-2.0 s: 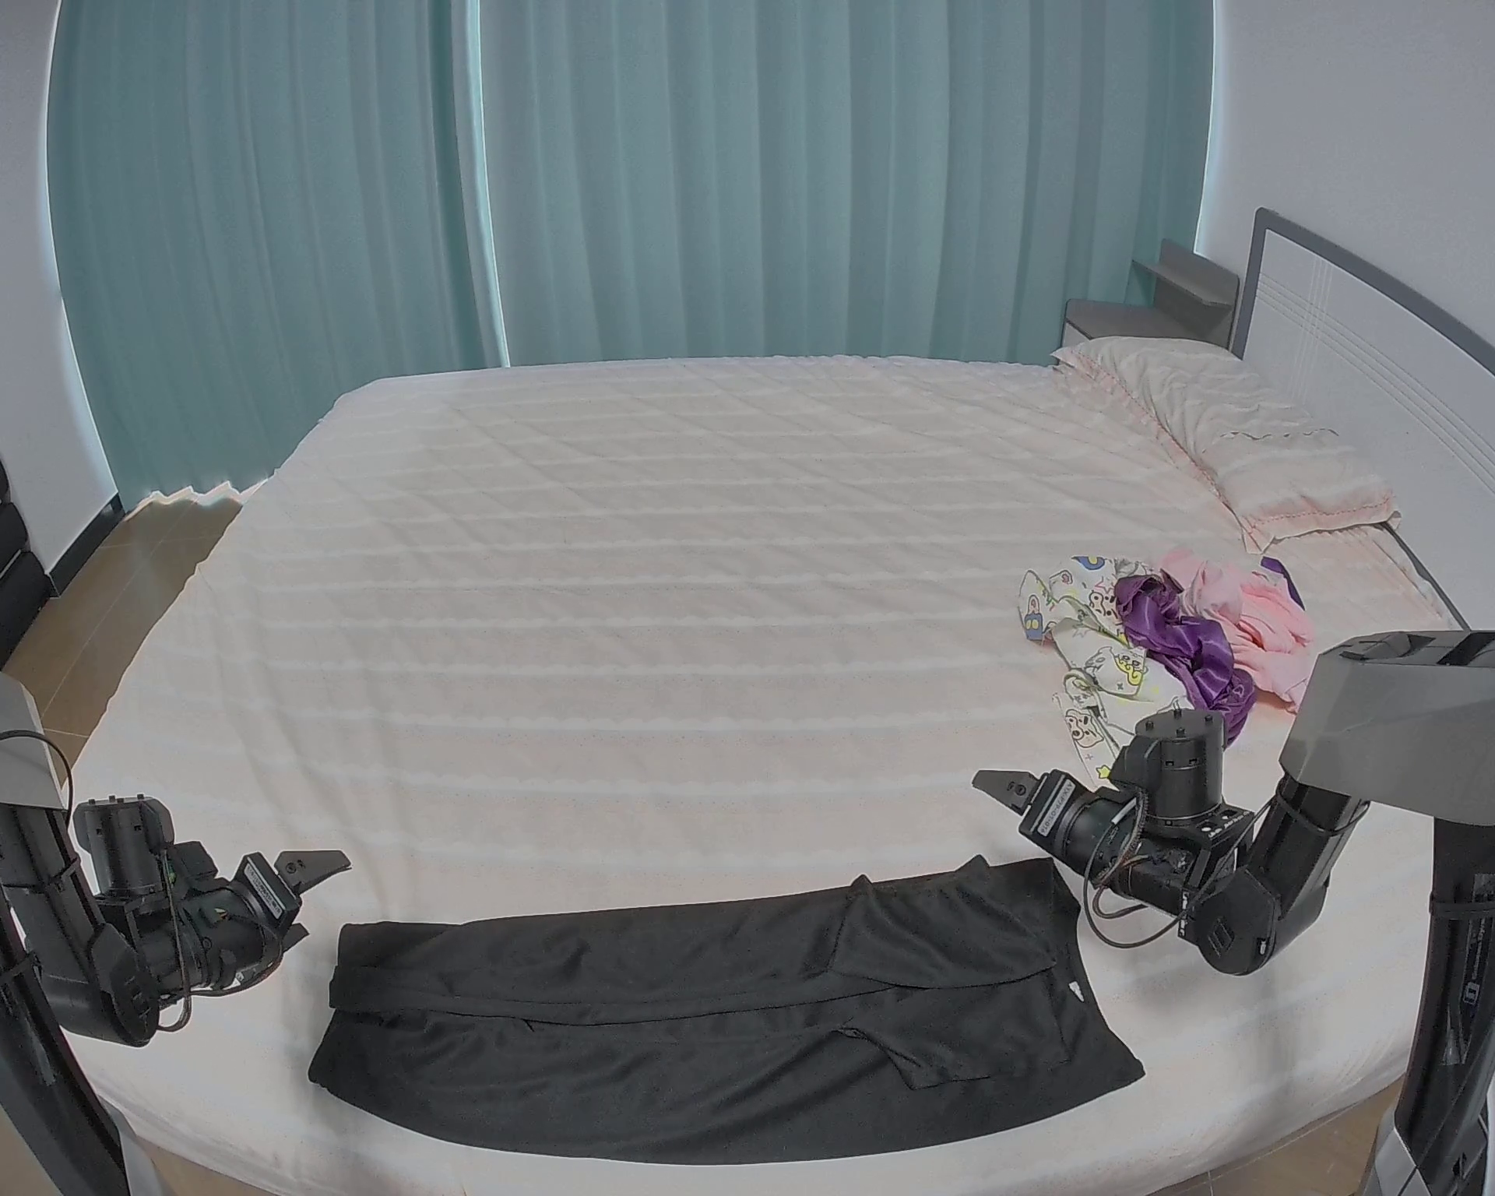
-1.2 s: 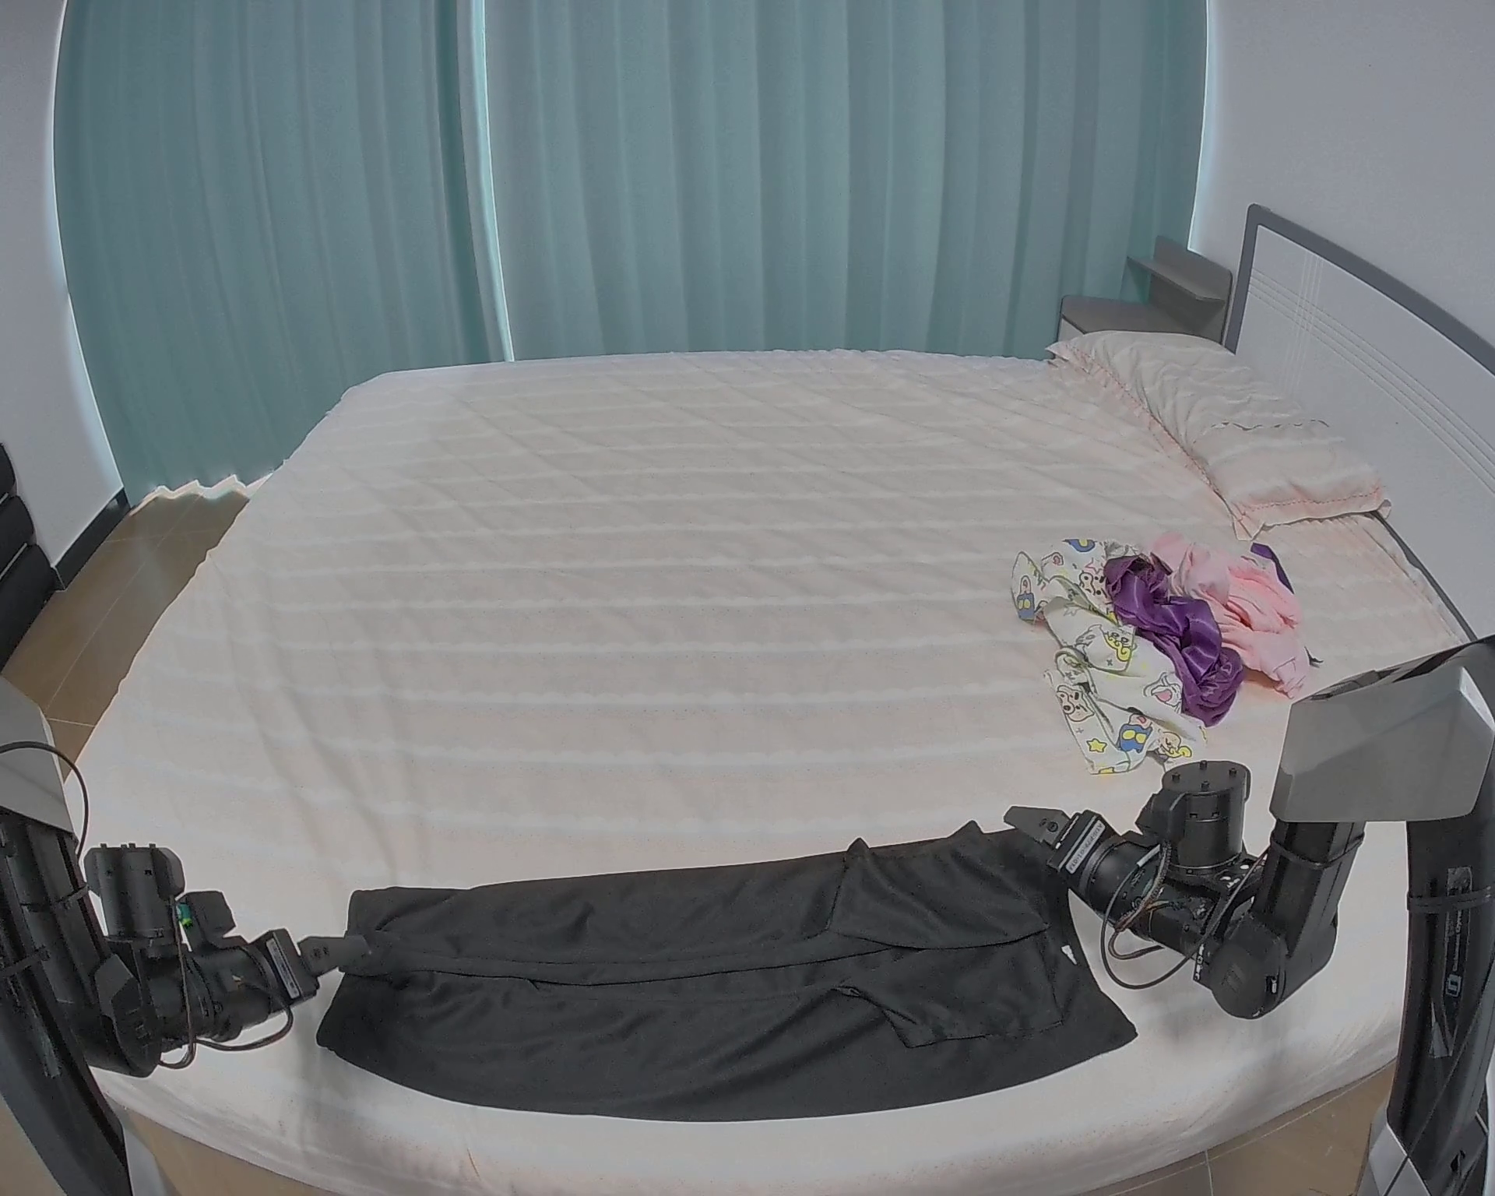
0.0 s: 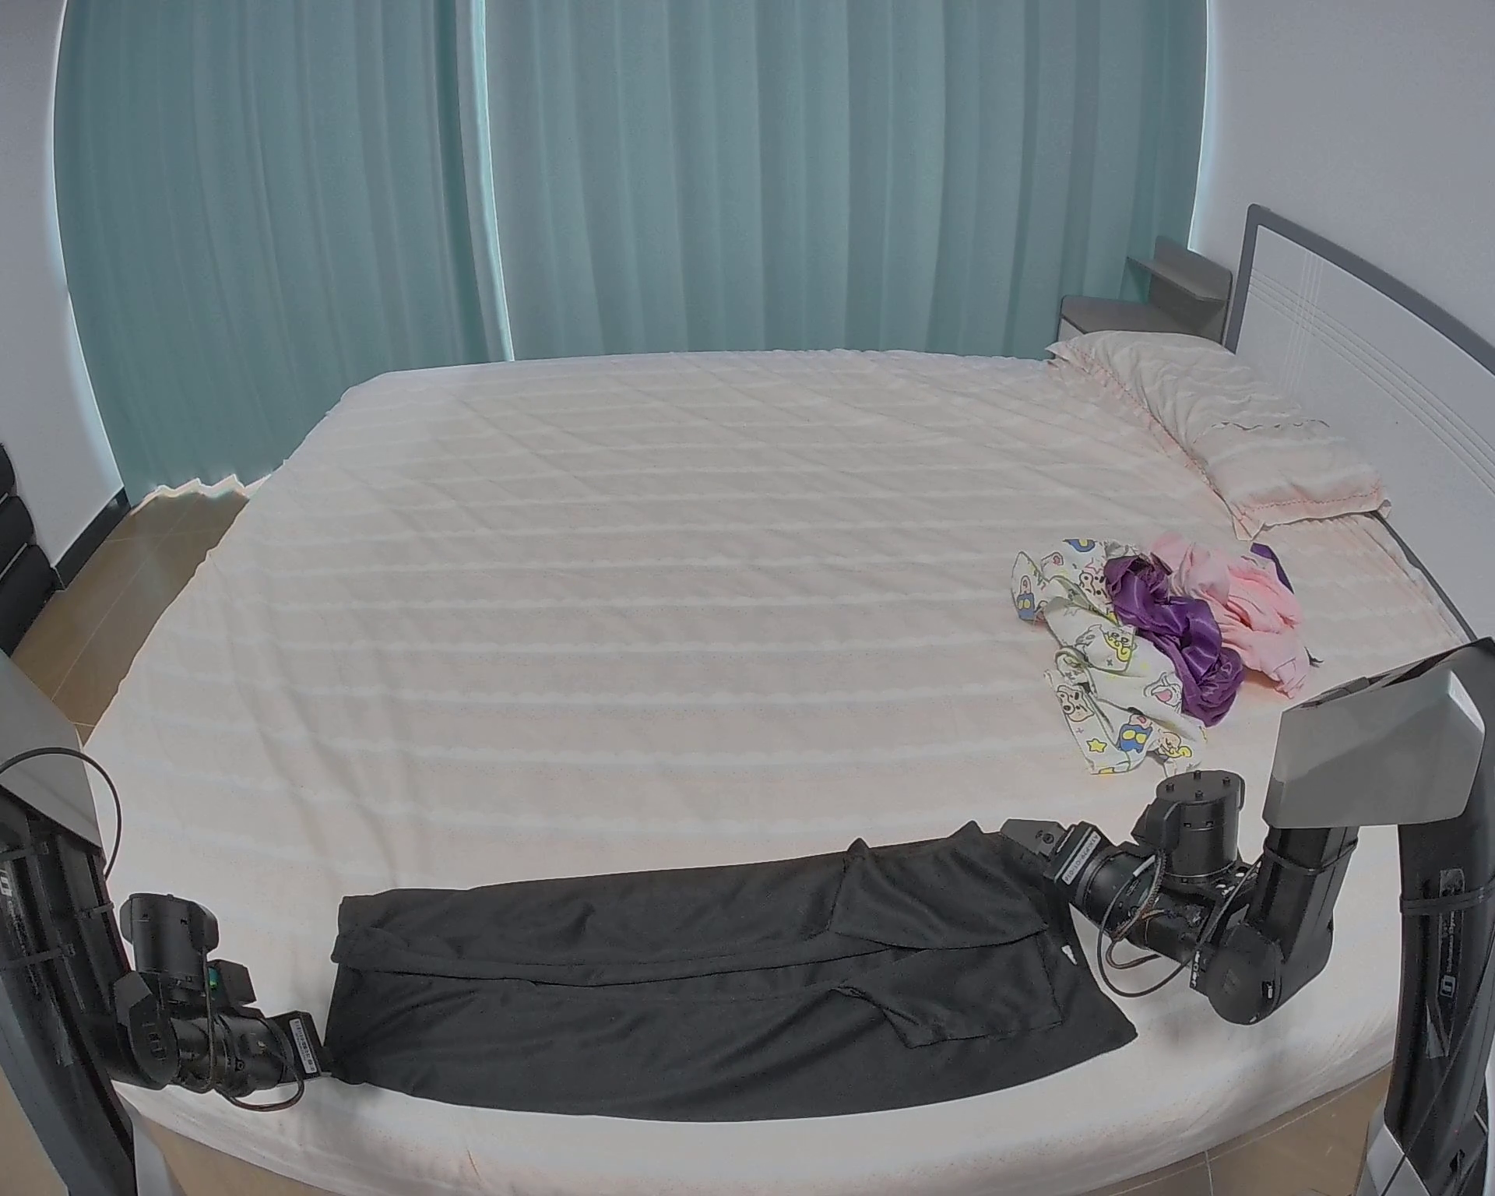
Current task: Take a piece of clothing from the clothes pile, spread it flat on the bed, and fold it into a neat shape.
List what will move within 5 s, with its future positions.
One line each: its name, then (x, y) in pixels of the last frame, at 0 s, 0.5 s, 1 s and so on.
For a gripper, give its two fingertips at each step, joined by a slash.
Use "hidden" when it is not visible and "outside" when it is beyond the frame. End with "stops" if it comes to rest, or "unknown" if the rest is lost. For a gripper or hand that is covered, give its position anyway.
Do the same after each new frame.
robot's left gripper: (324, 1058)/(328, 1058) (283, 1060)/(348, 1050) (276, 948)/(342, 903) (327, 898)/(386, 843) (359, 891)/(376, 879) (353, 866)/(357, 863) (338, 885)/(383, 845) (339, 904)/(401, 866) (365, 891)/(369, 889) (346, 850)/(349, 847) (346, 868)/(350, 866)

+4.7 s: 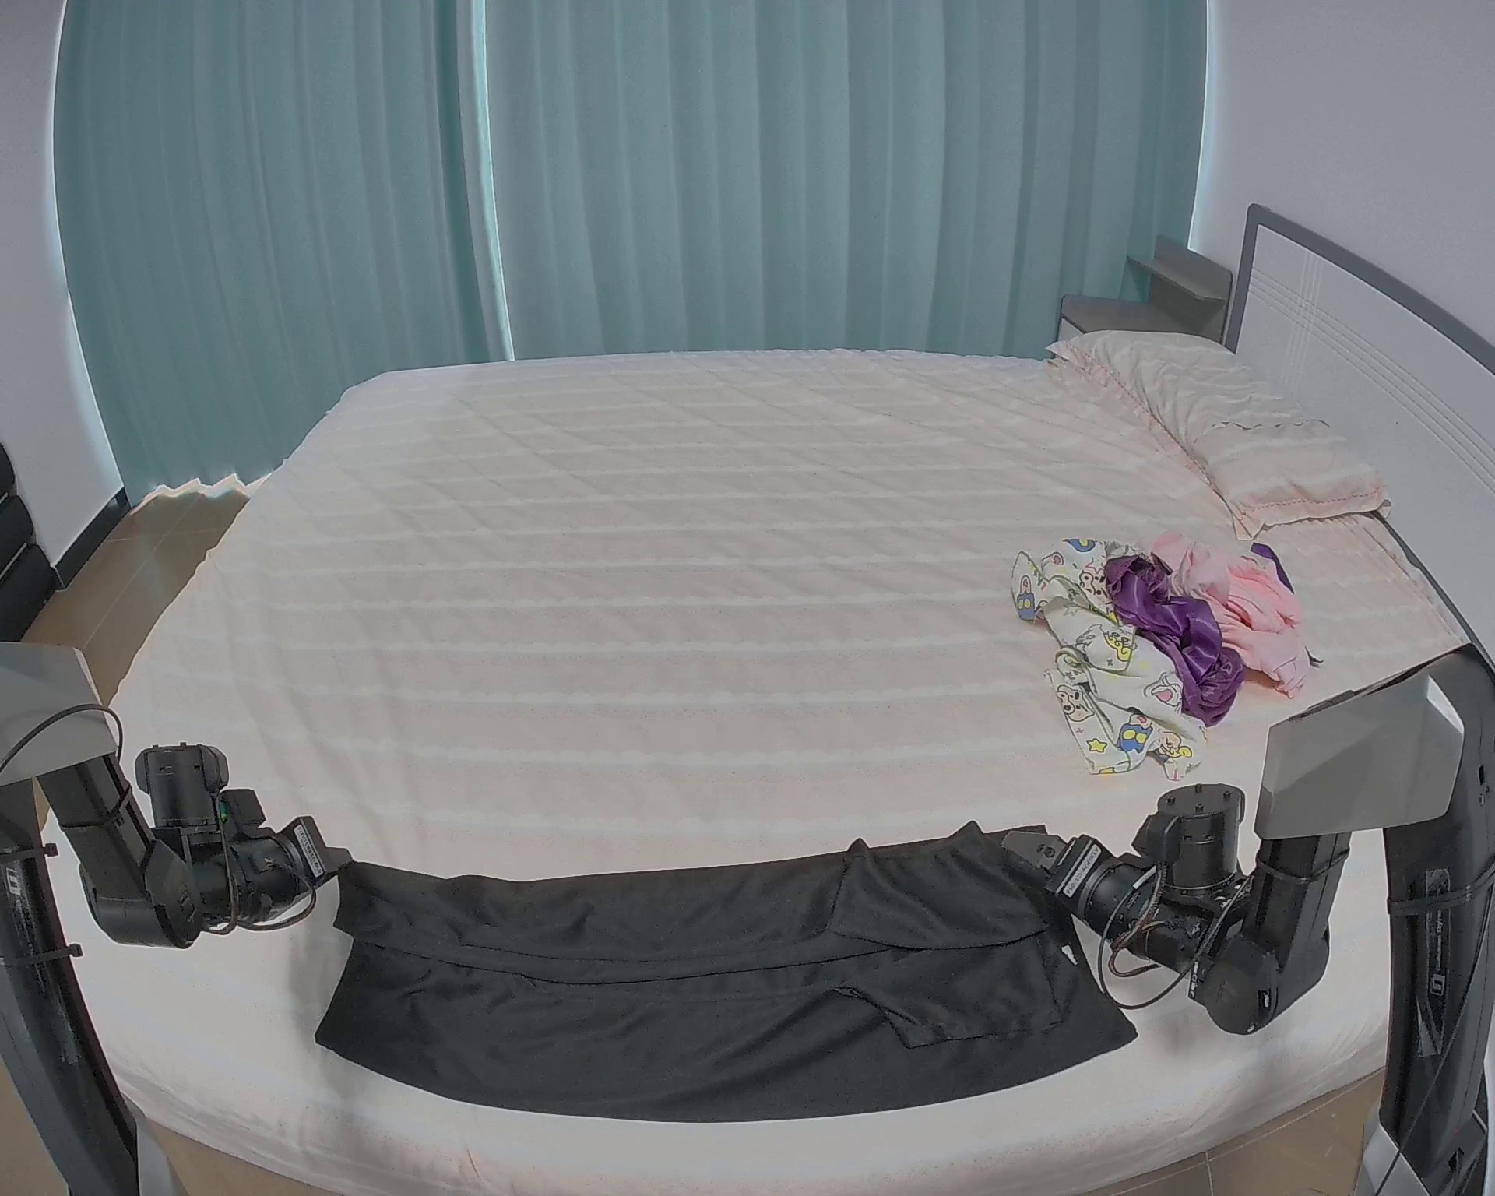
robot's left gripper: (346, 860)/(349, 857) (346, 868)/(349, 866) (346, 867)/(349, 865) (335, 884)/(362, 865) (302, 932)/(357, 890) (312, 1019)/(381, 1008) (334, 1059)/(338, 1059) (311, 1083)/(316, 1083) (270, 1047)/(347, 1050) (304, 953)/(367, 931) (325, 943)/(394, 935)
robot's right gripper: (1012, 837)/(1071, 888) (1009, 865)/(1030, 882) (1031, 855)/(1034, 857) (1029, 862)/(1045, 874) (1020, 844)/(1078, 890) stops

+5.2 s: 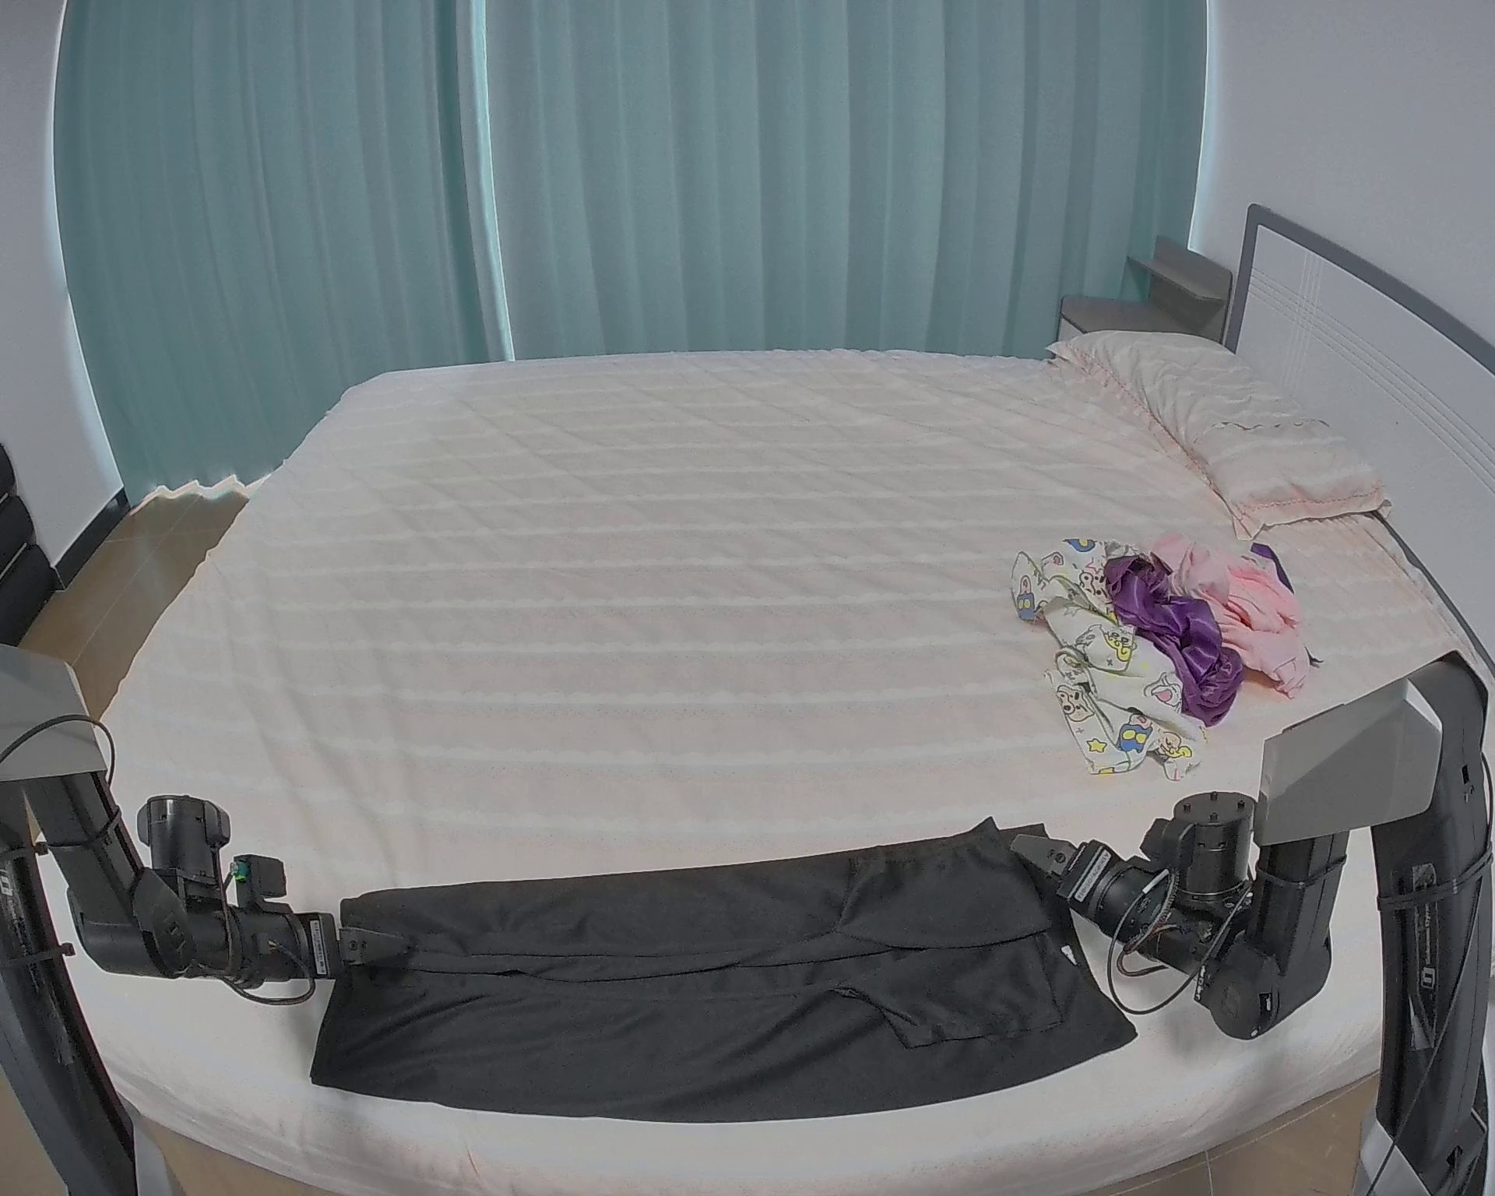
black garment: (733, 986) (733, 986) (733, 986) (733, 986) (703, 989) (673, 993) (584, 993) (551, 990) (605, 994) (649, 997) (657, 995)
robot's left gripper: (328, 948)/(400, 945) (345, 952)/(417, 954) (360, 953)/(428, 955) (382, 951)/(387, 951) (342, 936)/(347, 935) (296, 908)/(301, 907) (210, 881)/(214, 879) (207, 867)/(211, 865) (349, 854)/(356, 850) (506, 890)/(514, 886) (598, 903)/(606, 898)

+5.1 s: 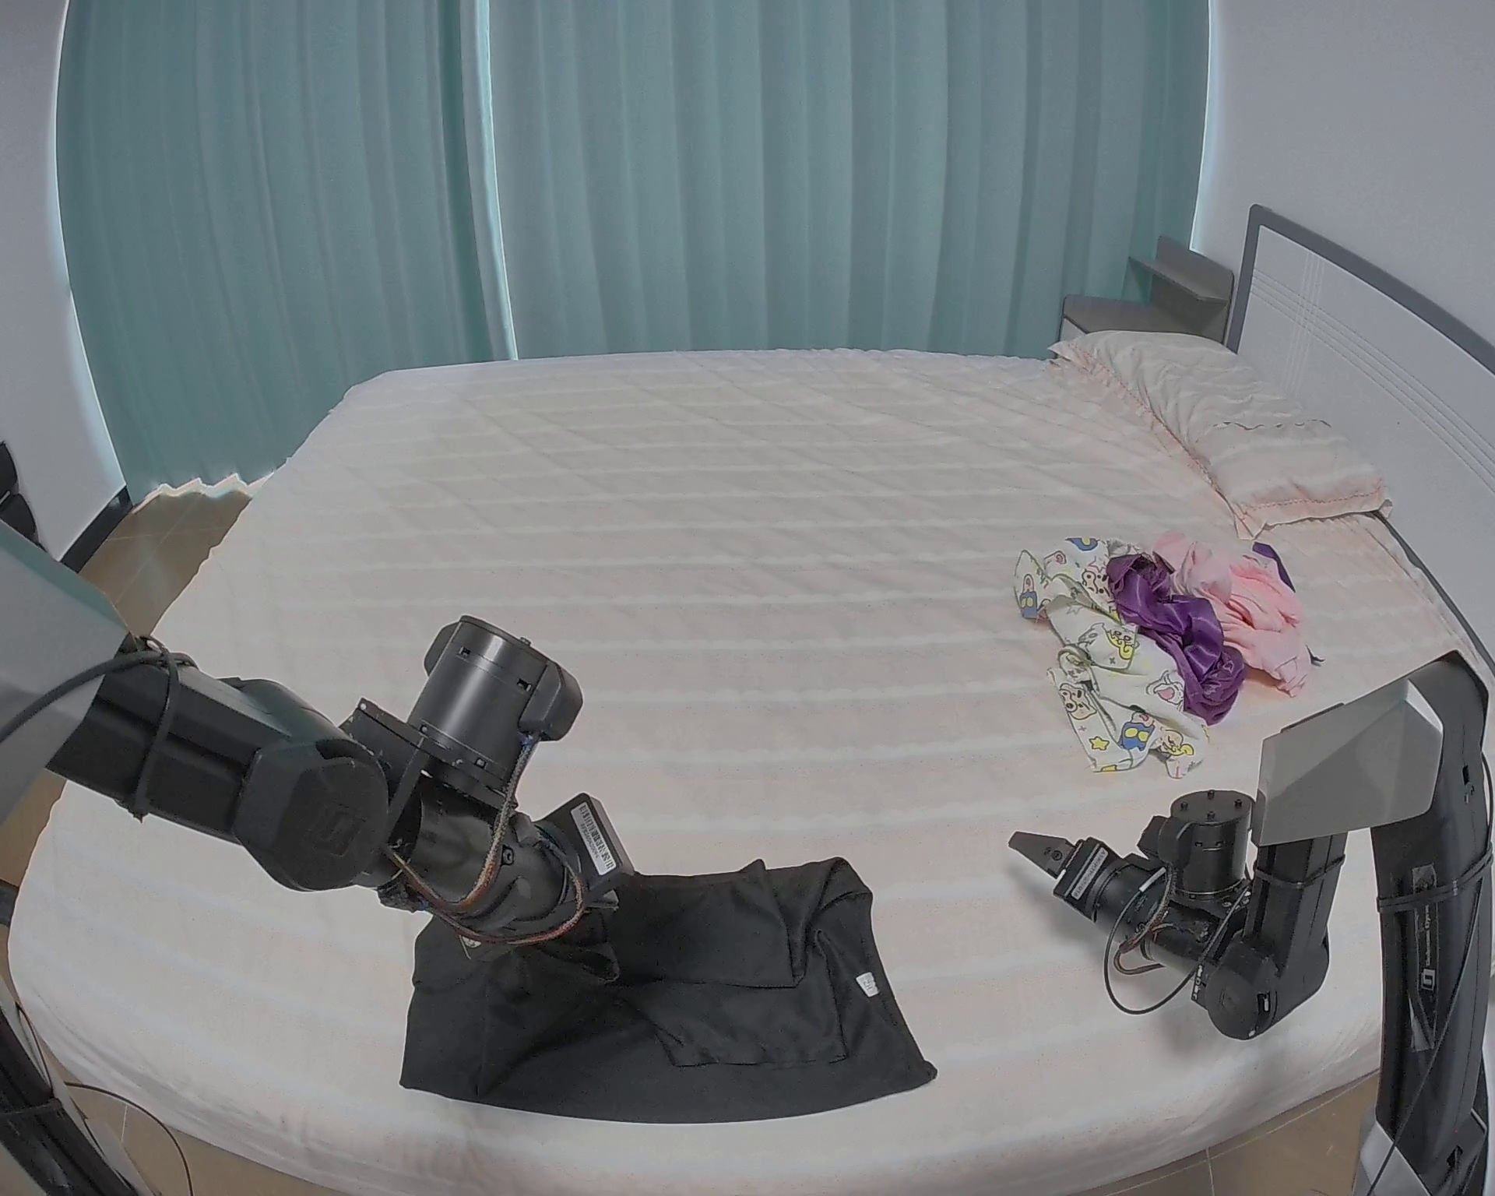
black garment: (659, 995) (603, 998) (563, 1004) (564, 1007) (566, 994) (574, 972) (591, 967) (694, 972) (707, 978) (717, 983) (718, 985)
robot's left gripper: (603, 906)/(611, 901) (622, 917)/(630, 912) (657, 929)/(666, 924) (633, 967)/(748, 898) (559, 951)/(655, 867) (517, 988)/(593, 895) (445, 965)/(503, 868) (435, 958)/(484, 856) stops
robot's right gripper: (1020, 836)/(1078, 882) (1021, 835)/(1079, 882) (1021, 835)/(1079, 882) (1021, 835)/(1079, 881) (1020, 837)/(1079, 884) (1018, 841)/(1078, 887) (943, 839)/(1017, 870) (785, 870)/(880, 860) (730, 927)/(825, 900) (799, 959)/(804, 957) (869, 1022)/(874, 1020)

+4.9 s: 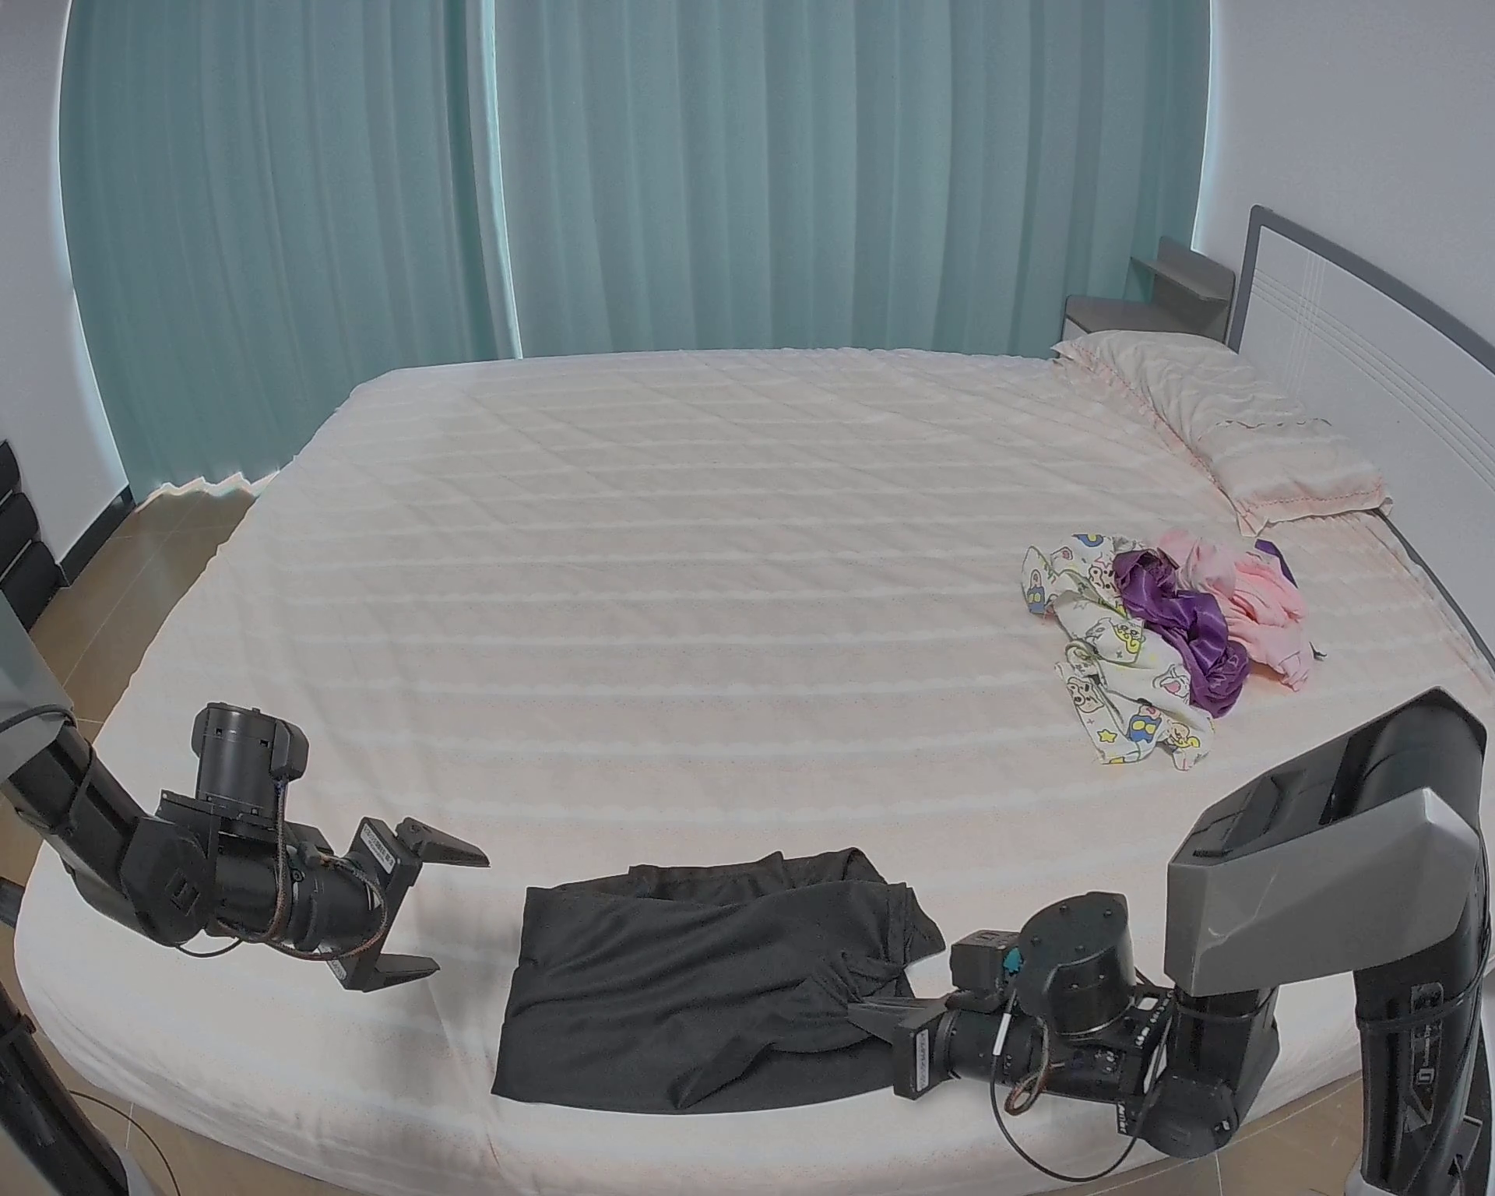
robot's right gripper: (856, 1005)/(861, 1002) (897, 1071)/(901, 1068) (898, 1107)/(989, 1061) (871, 962)/(956, 961) (829, 877)/(911, 898) (833, 885)/(915, 906) (841, 905)/(907, 921) (889, 872)/(894, 874) (902, 831)/(906, 833) (875, 846)/(952, 870) (858, 961)/(939, 967)

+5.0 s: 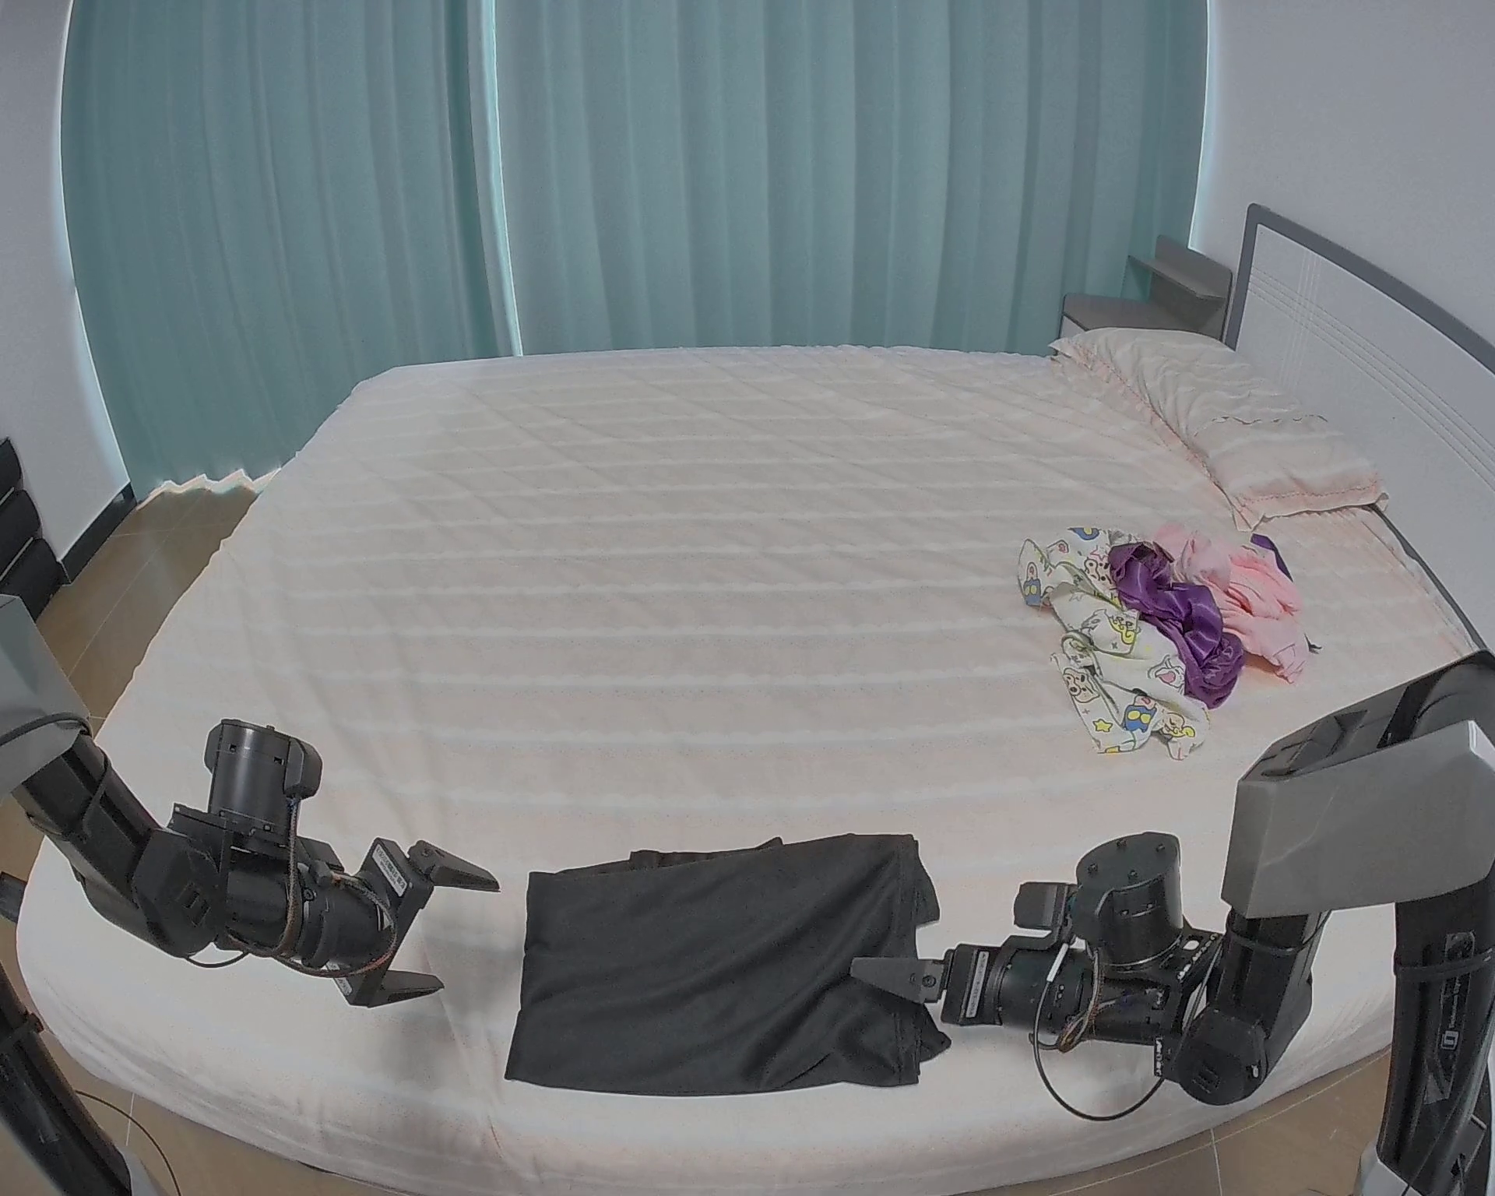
robot's right gripper: (858, 961)/(939, 967) (827, 1008)/(912, 1003) (830, 1025)/(917, 1018) (885, 1034)/(890, 1034) (936, 1038)/(941, 1037) (958, 1053)/(962, 1052) (928, 1017)/(1012, 1005) (881, 843)/(957, 865) (868, 811)/(926, 835) (909, 809)/(913, 811) (874, 812)/(941, 840)

